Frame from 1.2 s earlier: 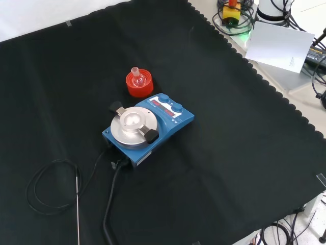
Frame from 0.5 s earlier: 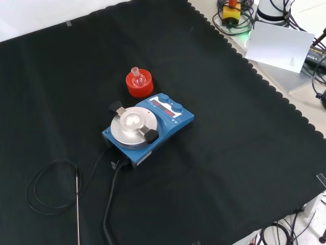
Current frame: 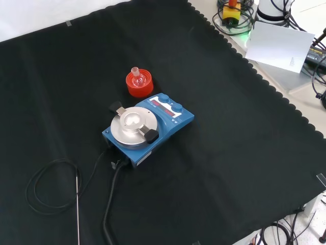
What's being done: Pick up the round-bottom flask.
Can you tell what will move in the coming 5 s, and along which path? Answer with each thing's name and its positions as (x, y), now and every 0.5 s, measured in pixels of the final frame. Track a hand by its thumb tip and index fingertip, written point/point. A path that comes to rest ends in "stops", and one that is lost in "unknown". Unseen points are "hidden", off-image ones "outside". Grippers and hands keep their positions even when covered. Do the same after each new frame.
five-fingered robot hand: outside outside outside (147, 23)/(120, 18) (142, 39)/(112, 33) (137, 50)/(106, 46) (137, 58)/(105, 54) (142, 61)/(110, 58) (145, 64)/(114, 61) (145, 68)/(114, 64) (146, 71)/(116, 70)

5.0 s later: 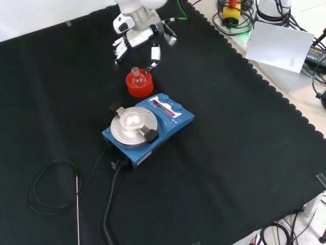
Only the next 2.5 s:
round-bottom glass flask: (138, 78) (140, 77) (139, 75) (139, 73) (137, 68) (136, 61)
five-fingered robot hand: (146, 71)/(116, 70) (145, 72)/(133, 72) (145, 71)/(133, 70) (145, 69)/(132, 68) (143, 64)/(131, 63) (142, 57)/(130, 56)

